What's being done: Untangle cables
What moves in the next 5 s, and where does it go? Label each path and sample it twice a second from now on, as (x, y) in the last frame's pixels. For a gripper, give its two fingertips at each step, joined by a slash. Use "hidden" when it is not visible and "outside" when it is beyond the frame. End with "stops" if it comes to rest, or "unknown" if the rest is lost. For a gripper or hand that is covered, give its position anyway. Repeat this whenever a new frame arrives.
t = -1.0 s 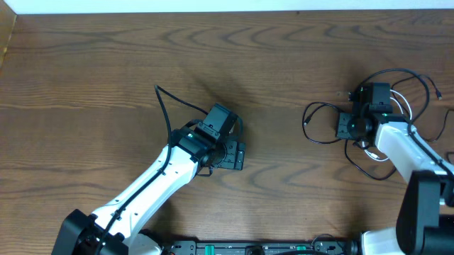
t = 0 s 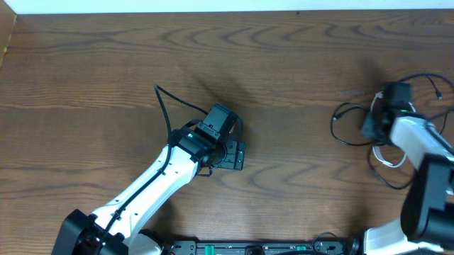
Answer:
black cable: (372, 144) (417, 142) (411, 142) stops
white coiled cable: (393, 129) (409, 129) (412, 128) stops
robot's left gripper: (213, 152)/(241, 157) (213, 152)/(241, 157) (215, 149)/(243, 154) (179, 129)/(208, 125) (153, 163)/(182, 153) (141, 165)/(173, 160) (137, 171)/(169, 167) stops
robot's right gripper: (383, 132)/(383, 132) outside (401, 88)/(413, 96) (319, 109)/(342, 108) (315, 149)/(349, 149) (326, 150)/(364, 147) (330, 170)/(369, 166) (329, 182)/(367, 178) (343, 176)/(387, 171) (338, 140)/(384, 132) (328, 145)/(369, 138)

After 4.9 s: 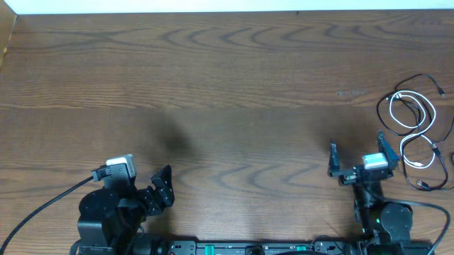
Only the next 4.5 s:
robot's left gripper: (137, 171)/(169, 167) (137, 171)/(169, 167) (137, 171)/(169, 167) (125, 172)/(160, 170) (121, 142)/(156, 141) (128, 144)/(161, 143) stops

